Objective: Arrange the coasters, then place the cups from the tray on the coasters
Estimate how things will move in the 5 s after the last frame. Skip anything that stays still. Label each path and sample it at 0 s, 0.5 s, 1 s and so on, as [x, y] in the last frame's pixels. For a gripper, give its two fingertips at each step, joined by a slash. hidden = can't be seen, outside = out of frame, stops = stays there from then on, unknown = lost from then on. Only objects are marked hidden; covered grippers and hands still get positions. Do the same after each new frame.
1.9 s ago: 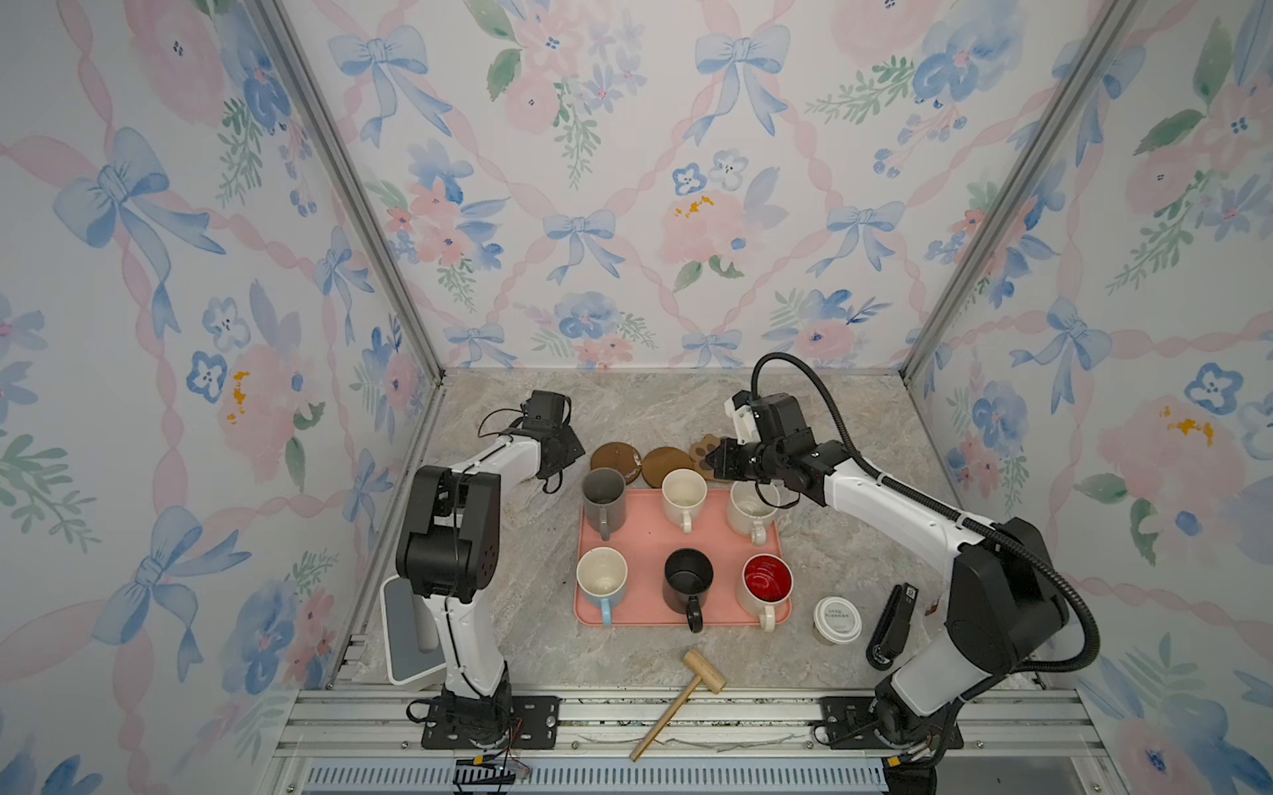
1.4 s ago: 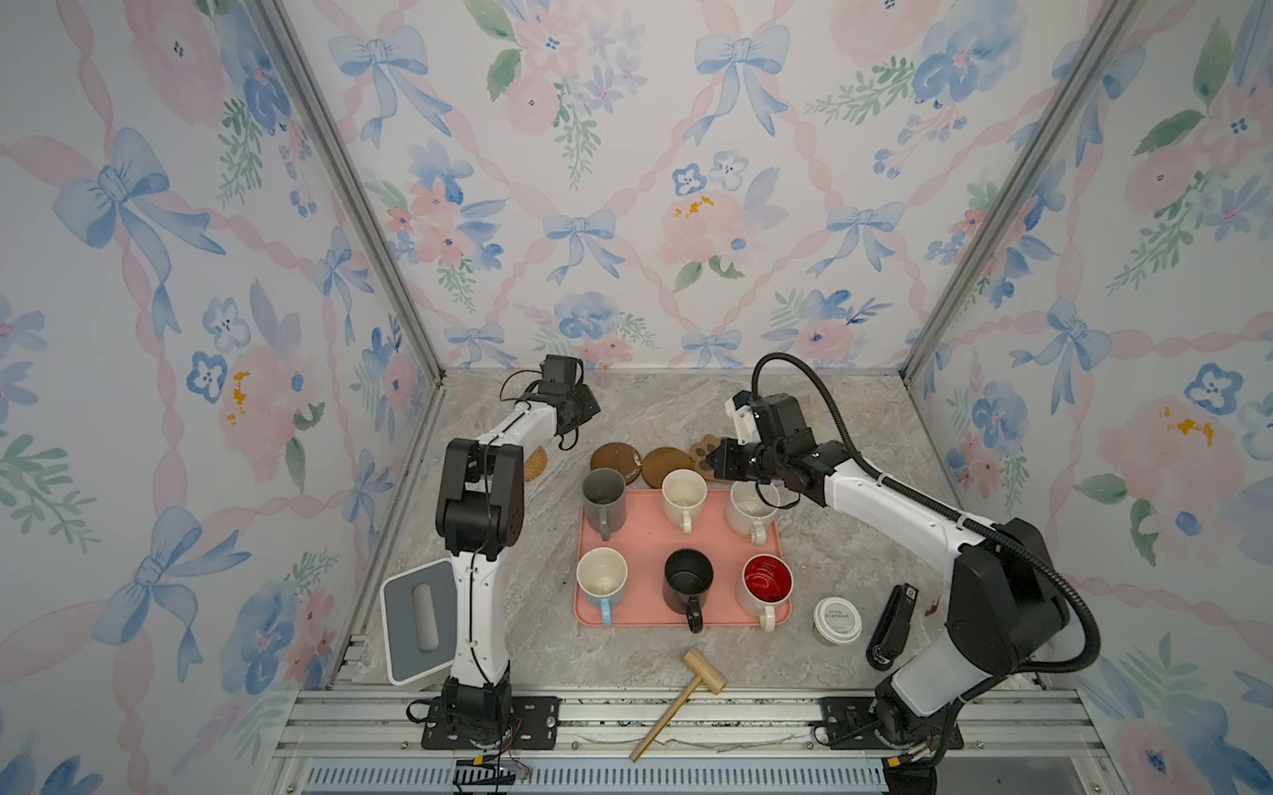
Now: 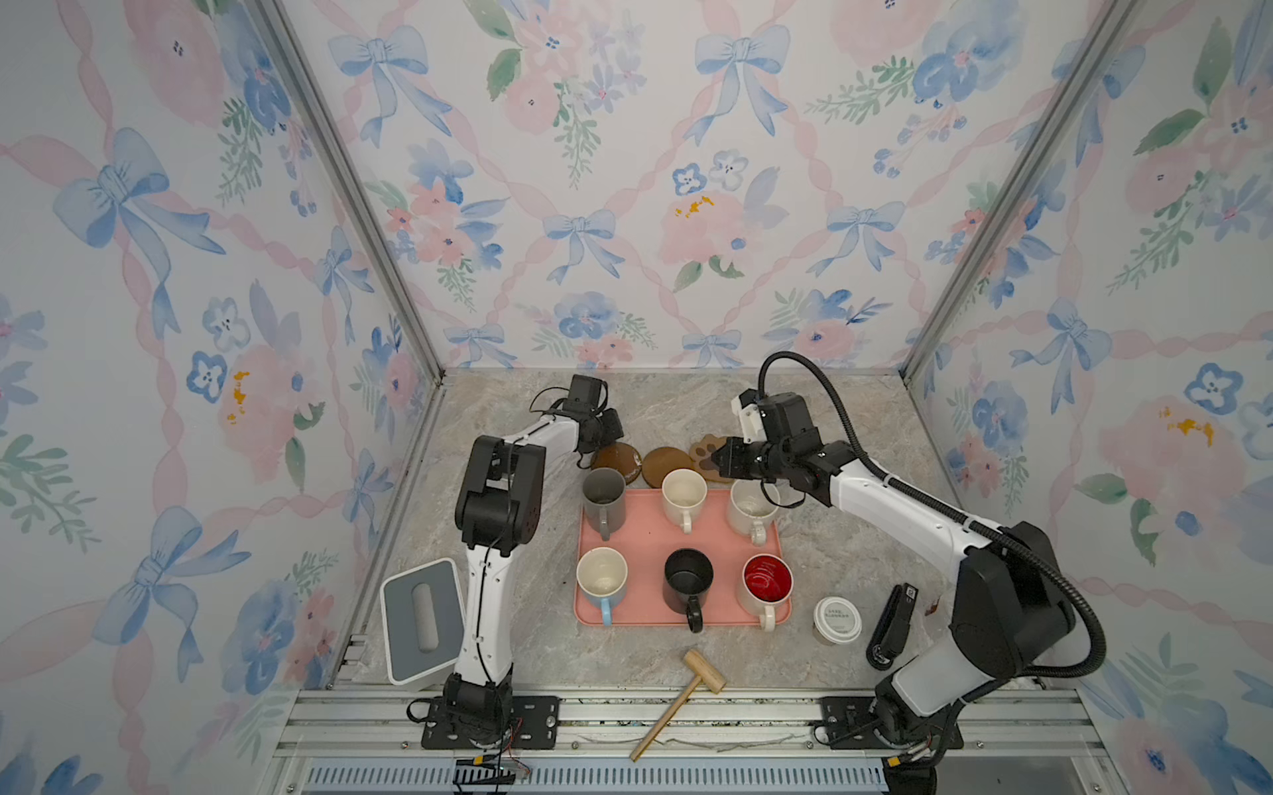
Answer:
tan woven round coaster: hidden hidden hidden [525, 463] [525, 463] [525, 463] [527, 463] [540, 465] [556, 467] stops
robot's left gripper: [614, 434]/[616, 434] [613, 438]/[615, 437] [612, 441]/[613, 440] [574, 419]/[576, 419] [524, 447]/[525, 446] [520, 460]/[521, 459] [523, 461]/[524, 460] [542, 464]/[543, 463] [557, 466]/[559, 466] [568, 467]/[569, 467] [570, 468]/[571, 467]

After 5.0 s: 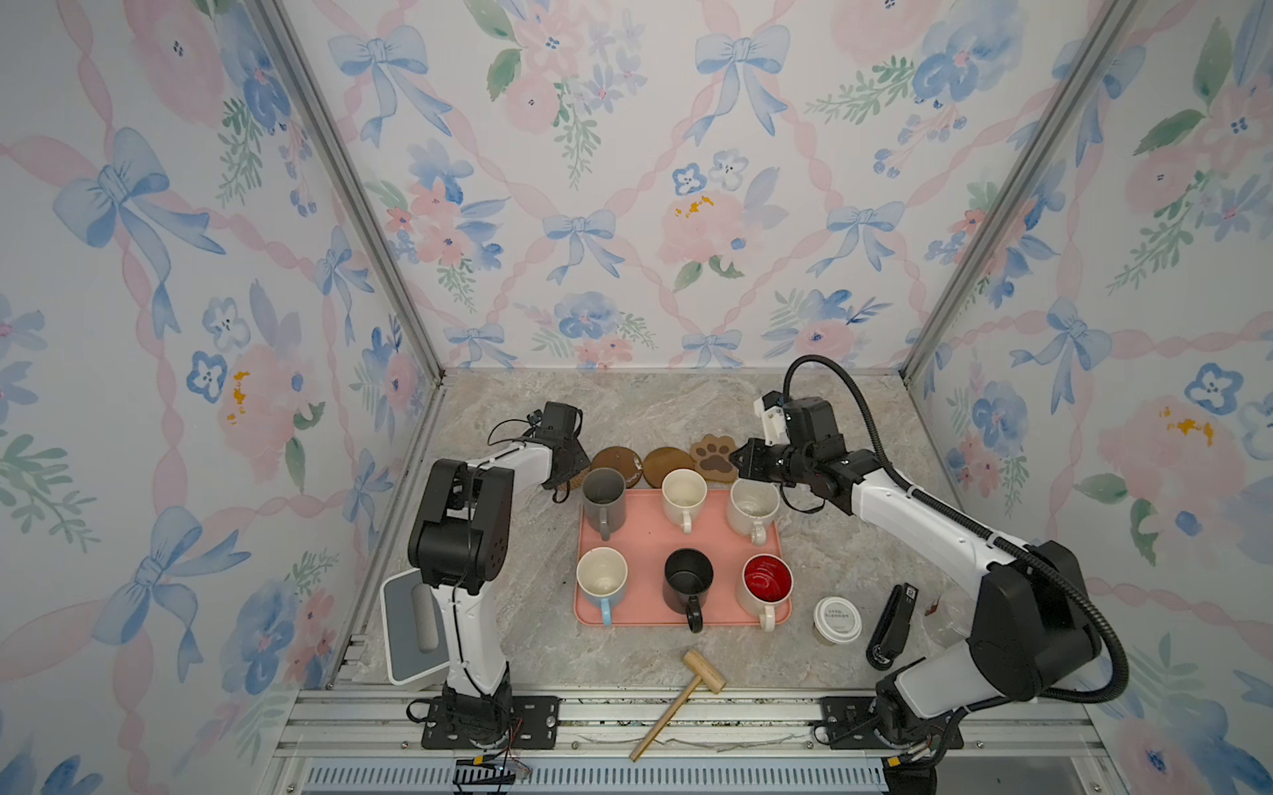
robot's left gripper: [570, 468]/[571, 467] [568, 467]/[569, 467] [555, 424]/[556, 423] [585, 430]/[606, 425] [601, 451]/[627, 451] [606, 455]/[632, 456] [605, 455]/[632, 457] [603, 455]/[629, 457] [602, 456]/[629, 458] stops
robot's right gripper: [731, 458]/[731, 458] [731, 458]/[731, 458] [731, 459]/[731, 459] [726, 402]/[726, 402] [724, 417]/[725, 417] [717, 413]/[718, 413] [718, 431]/[719, 431] [718, 434]/[719, 434] [717, 434]/[718, 434] [727, 409]/[729, 410] [772, 429]/[789, 430]

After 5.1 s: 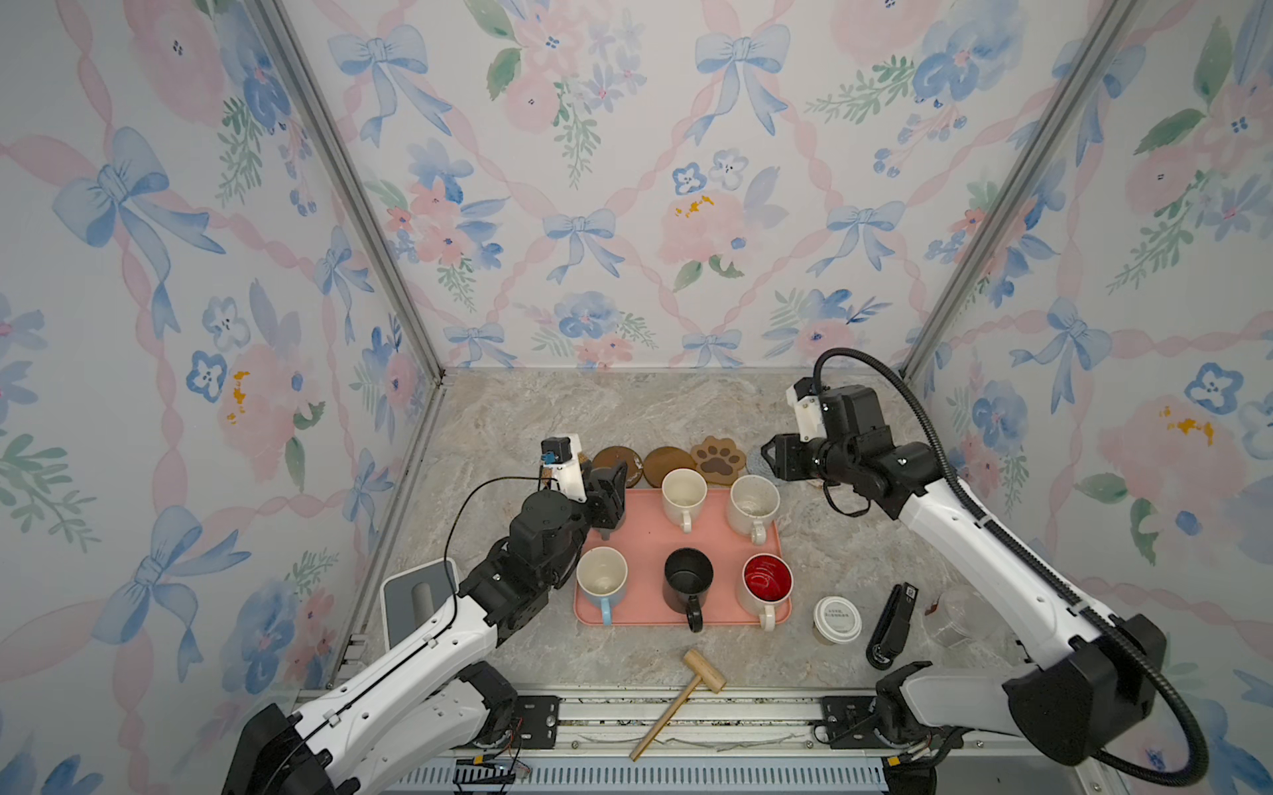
robot's left gripper: [593, 464]/[624, 465] [588, 466]/[620, 465] [587, 472]/[620, 470] [578, 471]/[620, 470] [571, 470]/[622, 469] stops
robot's right gripper: [764, 451]/[785, 450] [769, 517]/[802, 511] [748, 527]/[784, 519] [746, 529]/[786, 523] [742, 532]/[787, 530] [739, 537]/[776, 537] [744, 531]/[770, 531] [745, 529]/[763, 529] stops

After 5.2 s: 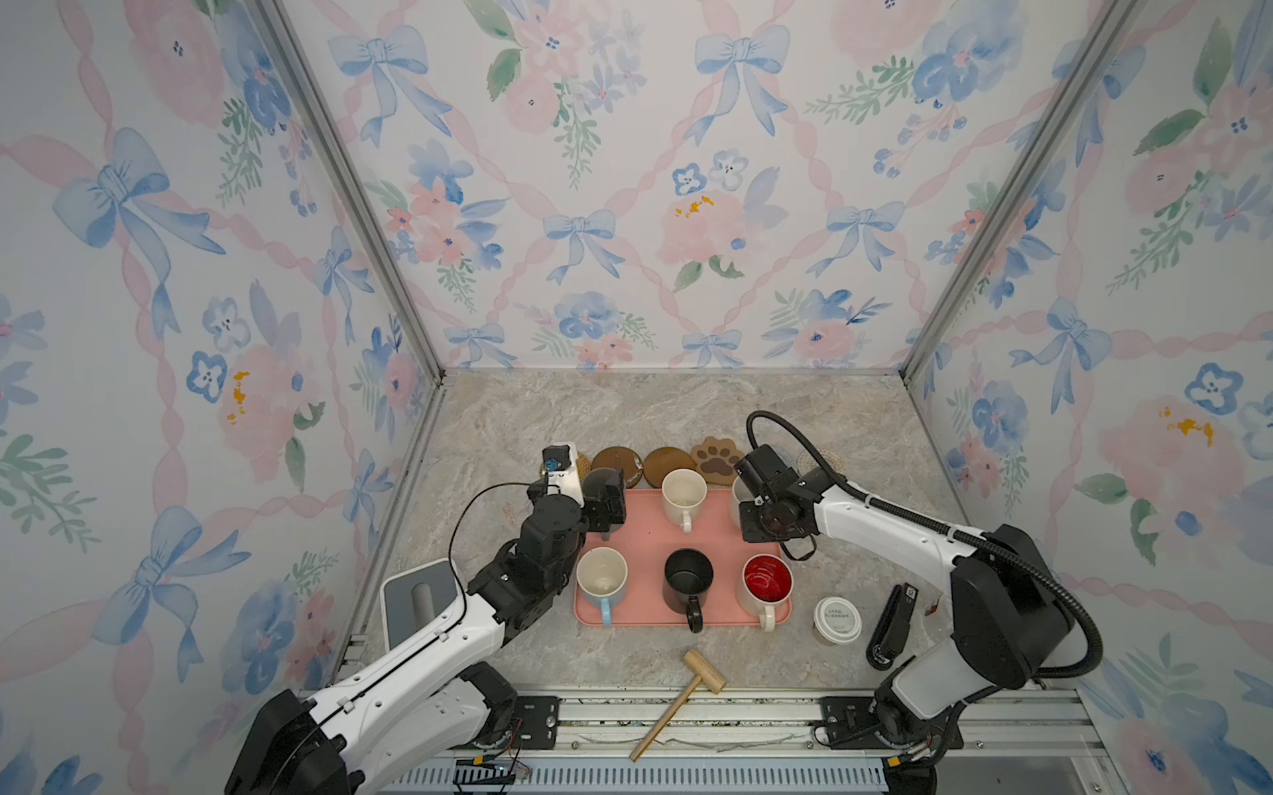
white speckled mug: [754, 503] [754, 501] [760, 493] [776, 483] [794, 477] [821, 467] [832, 460] [834, 455] stops
robot's right gripper: [754, 528]/[760, 528] [755, 525]/[761, 525] [759, 520]/[766, 520] [774, 511]/[780, 512] [792, 505]/[798, 505] [815, 492]/[822, 493] [823, 483]/[830, 484] [824, 477]/[830, 479] stops

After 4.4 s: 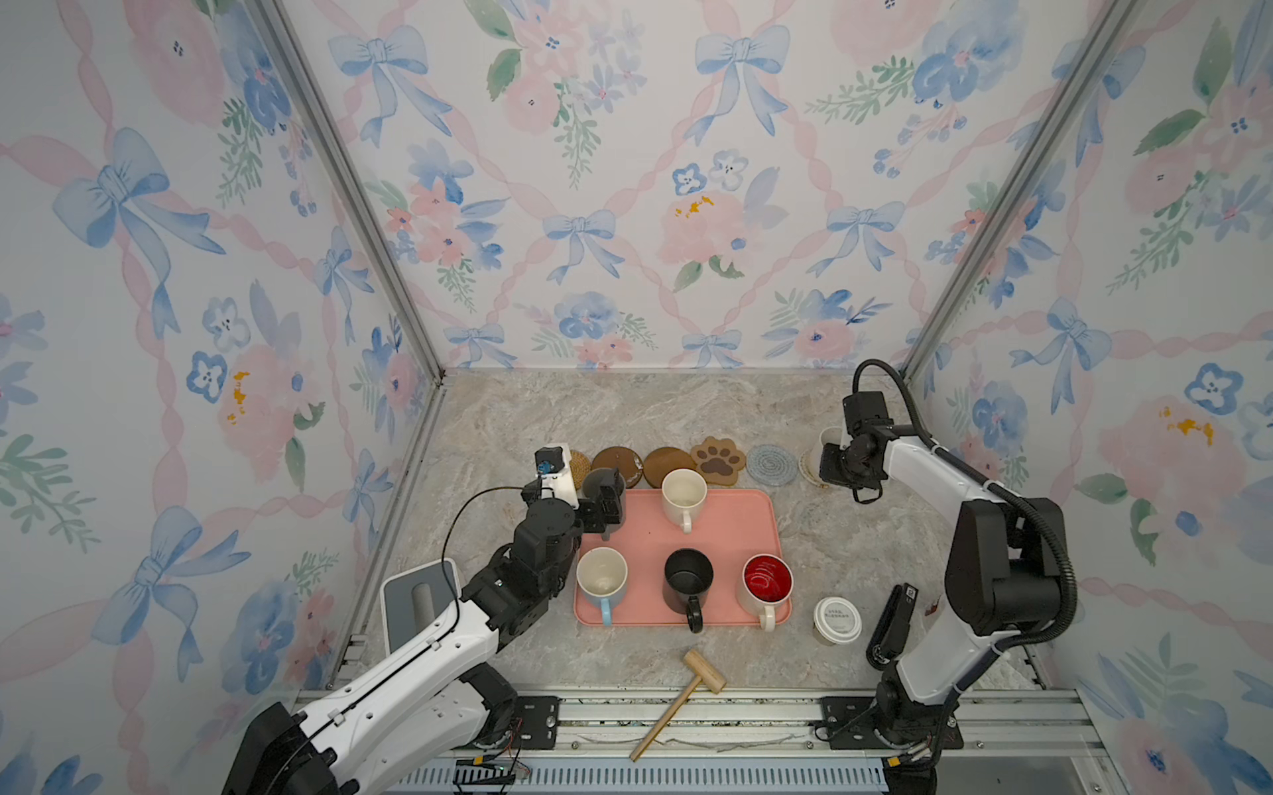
robot's left gripper: [560, 471]/[614, 470] [560, 471]/[614, 470] [560, 471]/[614, 470] [560, 471]/[614, 470] [558, 474]/[613, 474] [564, 480]/[616, 481] [580, 495]/[624, 498] [580, 504]/[611, 504] [587, 511]/[617, 512] [589, 521]/[615, 522] [591, 524]/[610, 524]
robot's right gripper: [831, 474]/[837, 476] [831, 472]/[837, 474] [829, 470]/[835, 471] [822, 467]/[838, 471] [827, 464]/[851, 471] [822, 455]/[852, 466] [804, 454]/[833, 464] [797, 453]/[826, 463] [791, 454]/[820, 464] stops

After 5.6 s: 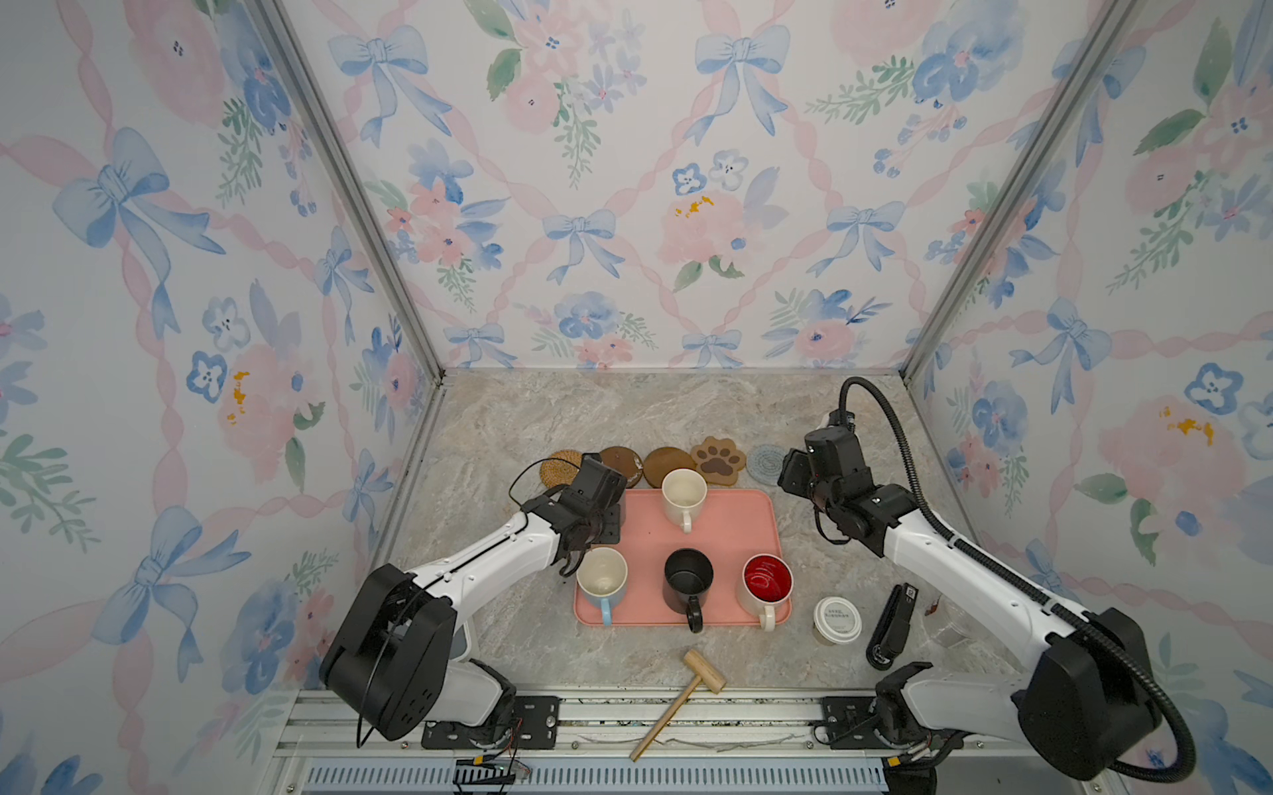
grey mug: [605, 499] [605, 499] [600, 494] [589, 484] [577, 473] [565, 461] stops
robot's left gripper: [592, 522]/[610, 522] [599, 521]/[604, 521] [595, 518]/[600, 518] [581, 507]/[585, 507] [562, 486]/[567, 486] [560, 474]/[564, 474] [565, 471]/[569, 470] [564, 471]/[568, 470] [564, 471]/[568, 470] [563, 474]/[569, 473] [551, 461]/[579, 456]

